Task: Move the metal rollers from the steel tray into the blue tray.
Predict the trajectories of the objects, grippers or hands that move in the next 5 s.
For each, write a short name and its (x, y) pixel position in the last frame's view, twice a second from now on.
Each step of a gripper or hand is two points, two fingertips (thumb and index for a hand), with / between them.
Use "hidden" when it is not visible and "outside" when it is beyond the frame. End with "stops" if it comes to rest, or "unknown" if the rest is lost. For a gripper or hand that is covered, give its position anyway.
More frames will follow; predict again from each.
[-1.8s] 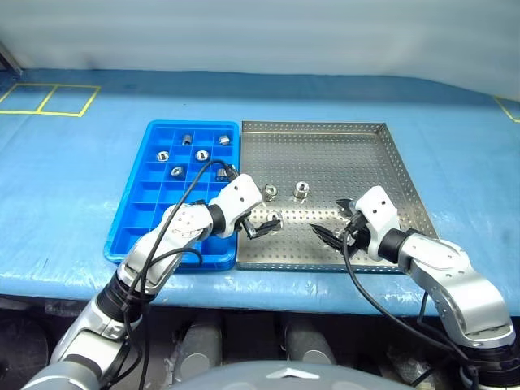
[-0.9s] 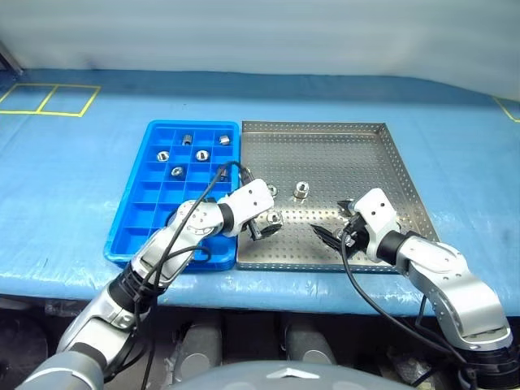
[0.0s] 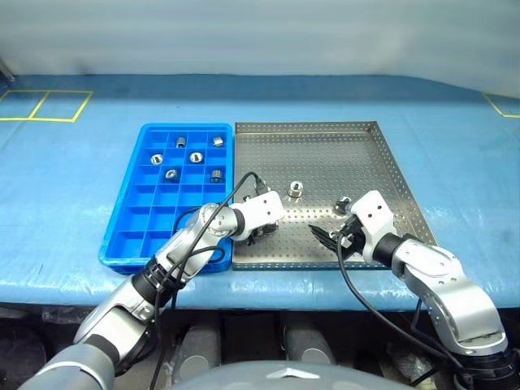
metal roller: (269, 221) (268, 214) (206, 187) hidden hidden (151, 191) (145, 194) stops
metal roller: (263, 192) (263, 192) (273, 192) (279, 193) (282, 193) (272, 192) hidden hidden (290, 220) stops
metal roller: (296, 189) (296, 189) (305, 191) (312, 193) (314, 193) (304, 191) (295, 189) stops
metal roller: (342, 206) hidden (356, 210) (361, 212) (364, 214) (352, 209) (343, 205) hidden hidden (343, 205) (343, 205)
left gripper: (278, 226)/(267, 212) (279, 216)/(267, 204) (216, 188)/(200, 181) (183, 185)/(165, 182) (205, 161)/(171, 156) (260, 189)/(234, 172) (275, 201)/(253, 181) (277, 202)/(255, 181) (277, 202)/(255, 181) (292, 213)/(274, 190) (298, 225)/(284, 202)
right gripper: (308, 225)/(335, 203) (292, 232)/(316, 206) (269, 240)/(286, 208) (265, 240)/(281, 209) (270, 237)/(288, 207) (277, 239)/(297, 210) (279, 240)/(302, 212) (278, 238)/(301, 211) (277, 237)/(300, 210) (282, 240)/(304, 213) (285, 242)/(306, 215)
gloved human hand: outside outside outside outside outside (460, 236)/(470, 246) (307, 196)/(302, 196) (280, 203)/(272, 197) (294, 222)/(285, 211) (417, 250)/(430, 260) (463, 261)/(486, 281)

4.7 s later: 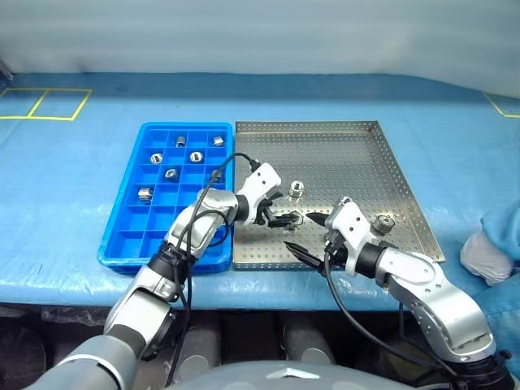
metal roller: (145, 194) (145, 194) (145, 194) (145, 194) (158, 188) (188, 177) (197, 175) (191, 176) (162, 187) (136, 197) (136, 197)
metal roller: (294, 219) (292, 220) (288, 217) (284, 195) (208, 187) hidden hidden hidden hidden (122, 253) (122, 253)
metal roller: (296, 189) (296, 189) (296, 189) (296, 189) (307, 192) (335, 201) (345, 205) (340, 202) (314, 194) (291, 188) (299, 219)
metal roller: (343, 205) (343, 205) (343, 205) (343, 205) (357, 211) hidden (396, 233) (390, 229) (363, 214) (339, 202) hidden
left gripper: (298, 217)/(282, 193) (298, 230)/(285, 207) (300, 223)/(288, 210) (297, 200)/(284, 187) (221, 188)/(204, 180) (167, 219)/(148, 216) (182, 216)/(146, 210) (281, 167)/(249, 147) (298, 181)/(271, 162) (306, 196)/(284, 175) (304, 194)/(282, 173)
right gripper: (284, 241)/(305, 214) (285, 243)/(307, 215) (284, 245)/(307, 218) (288, 243)/(310, 219) (271, 235)/(289, 205) (257, 241)/(270, 208) (259, 241)/(273, 209) (279, 240)/(296, 210) (295, 244)/(317, 216) (305, 249)/(331, 223) (305, 245)/(331, 219)
gloved human hand: (466, 262)/(487, 280) (461, 260)/(484, 282) (461, 260)/(484, 282) (461, 260)/(484, 283) (474, 276)/(497, 299) (502, 311)/(517, 328) outside (507, 315)/(518, 330) (409, 254)/(415, 261) (292, 187)/(287, 180) (305, 219)/(297, 207)

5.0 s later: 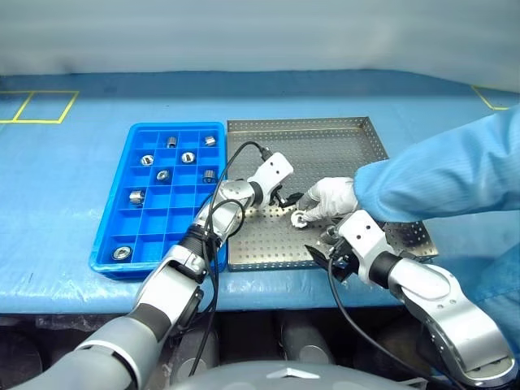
metal roller: (136, 197) (136, 197) (136, 197) (136, 197) (144, 194) (164, 185) hidden hidden (194, 169) (266, 189) hidden
metal roller: (122, 253) (122, 253) (122, 253) (122, 253) (128, 249) hidden hidden hidden hidden (141, 240) (130, 248)
metal roller: (299, 219) (299, 219) (299, 219) (296, 215) (301, 219) hidden hidden hidden hidden (316, 225) (308, 222)
metal roller: hidden (337, 202) (336, 201) (336, 201) hidden (362, 214) (364, 214) (363, 214) (362, 214) (359, 212) (345, 206)
left gripper: (304, 194)/(282, 173) (315, 210)/(298, 183) (310, 230)/(296, 207) (311, 218)/(299, 209) (278, 198)/(268, 193) (214, 193)/(204, 189) (201, 202)/(191, 198) (210, 195)/(174, 188) (235, 198)/(202, 186) (286, 202)/(260, 181) (309, 217)/(289, 195)
right gripper: (305, 245)/(331, 219) (305, 243)/(331, 217) (304, 244)/(330, 219) (301, 243)/(327, 219) (277, 235)/(299, 207) (263, 235)/(282, 205) (268, 236)/(286, 208) (271, 236)/(289, 208) (277, 238)/(296, 210) (290, 241)/(312, 215) (299, 244)/(325, 219)
gloved human hand: (305, 219)/(297, 207) (454, 236)/(487, 253) (458, 263)/(478, 271) (458, 263)/(478, 271) (466, 271)/(485, 280) (485, 296)/(507, 306) (267, 146)/(275, 136) (162, 179)/(154, 171) (231, 165)/(221, 157) (391, 184)/(374, 175) (478, 240)/(487, 250)

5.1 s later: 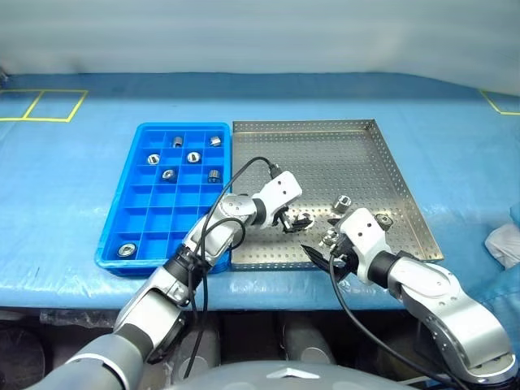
metal roller: hidden (264, 189) (263, 193) hidden hidden (291, 192) (286, 192) (281, 192) (266, 190) stops
metal roller: (127, 250) (123, 253) (123, 253) (124, 252) hidden hidden hidden (142, 240) (128, 249) stops
metal roller: (305, 221) (302, 221) (300, 220) (294, 190) hidden hidden hidden (158, 189) (141, 197) stops
metal roller: (342, 204) (339, 202) (339, 202) (339, 202) (352, 208) (364, 214) (363, 214) (359, 212) (342, 204) stops
left gripper: (312, 221)/(293, 198) (315, 233)/(300, 210) (315, 224)/(301, 212) (309, 193)/(295, 181) (235, 185)/(218, 178) (177, 185)/(156, 182) (199, 176)/(168, 172) (279, 156)/(245, 145) (286, 190)/(262, 172) (281, 201)/(258, 181) (276, 197)/(262, 186)
right gripper: (301, 245)/(327, 220) (298, 249)/(324, 226) (297, 249)/(323, 225) (292, 245)/(317, 220) (283, 236)/(305, 209) (277, 232)/(298, 204) (276, 229)/(296, 202) (281, 232)/(304, 205) (290, 238)/(314, 212) stops
gloved human hand: (492, 253)/(508, 267) (487, 248)/(507, 270) (486, 246)/(505, 269) (487, 248)/(506, 271) outside outside outside outside (494, 269)/(515, 284) (491, 269)/(512, 282) (489, 269)/(508, 280)

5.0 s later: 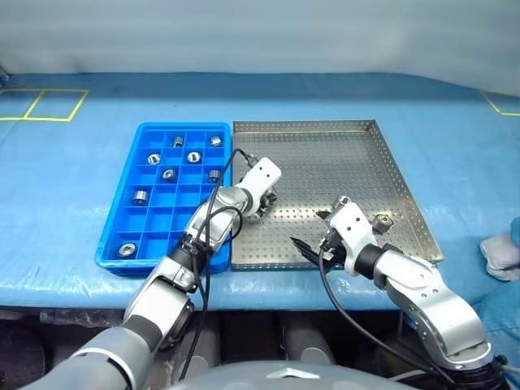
metal roller: (266, 194) (267, 182) (262, 174) (228, 188) (194, 203) hidden (175, 212) (169, 214) (168, 214) hidden hidden
metal roller: (127, 249) (127, 249) (128, 249) hidden hidden hidden (144, 239) (137, 242) (137, 242) (147, 237) hidden
metal roller: (141, 197) (141, 197) (141, 197) hidden hidden hidden (159, 189) (153, 192) (152, 192) hidden hidden
metal roller: hidden hidden hidden hidden hidden hidden (349, 242) (341, 240) (335, 232) (270, 193) (237, 181)
metal roller: (342, 204) hidden hidden hidden (365, 214) (365, 214) hidden (353, 210) (353, 210) hidden hidden
left gripper: (276, 197)/(262, 186) (281, 186)/(266, 175) (278, 176)/(262, 167) (245, 186)/(224, 179) (212, 196)/(187, 192) (233, 200)/(200, 189) (298, 208)/(270, 181) (308, 218)/(282, 188) (299, 216)/(272, 188) (262, 204)/(229, 181) (248, 195)/(212, 175)
right gripper: (291, 237)/(315, 213) (289, 235)/(314, 210) (286, 232)/(311, 207) (281, 233)/(304, 206) (276, 233)/(297, 205) (290, 232)/(311, 207) (323, 234)/(346, 216) (328, 247)/(347, 230) (325, 236)/(339, 224) (261, 200)/(276, 185) (235, 184)/(251, 166)

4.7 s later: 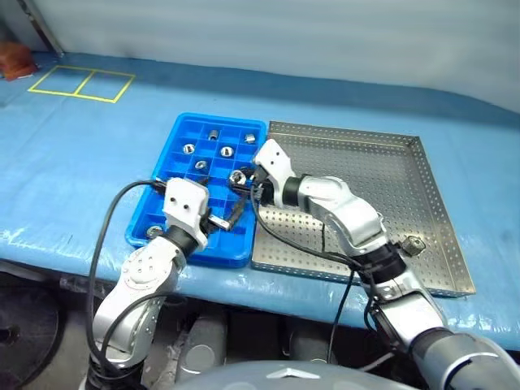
metal roller: hidden hidden hidden hidden (176, 213) (173, 214) (168, 215) (173, 213) (181, 209) (185, 207) (188, 206)
metal roller: (154, 232) hidden hidden (160, 230) (140, 241) (138, 241) (135, 243) hidden hidden hidden hidden
metal roller: hidden hidden hidden hidden (156, 190) (154, 191) (152, 192) hidden hidden (172, 184) (175, 183)
metal roller: (237, 178) (237, 183) (236, 188) (220, 191) (200, 194) (198, 195) (196, 196) (201, 194) (209, 192) (214, 191) (216, 190)
metal roller: hidden hidden (401, 236) hidden (357, 211) (353, 208) (347, 204) (297, 202) (240, 218) (214, 228) (210, 230)
left gripper: (245, 197)/(210, 177) (250, 193)/(213, 173) (254, 188)/(216, 170) (291, 208)/(262, 181) (315, 228)/(292, 197) (309, 229)/(285, 198) (301, 230)/(276, 200) (268, 200)/(235, 176) (219, 188)/(181, 174) (191, 195)/(151, 185) (182, 210)/(143, 197)
right gripper: (228, 186)/(242, 169) (240, 183)/(256, 164) (251, 180)/(271, 158) (304, 194)/(324, 179) (339, 210)/(362, 200) (339, 208)/(358, 198) (335, 205)/(352, 196) (285, 206)/(299, 192) (225, 227)/(236, 208) (198, 238)/(207, 218) (194, 241)/(203, 221)

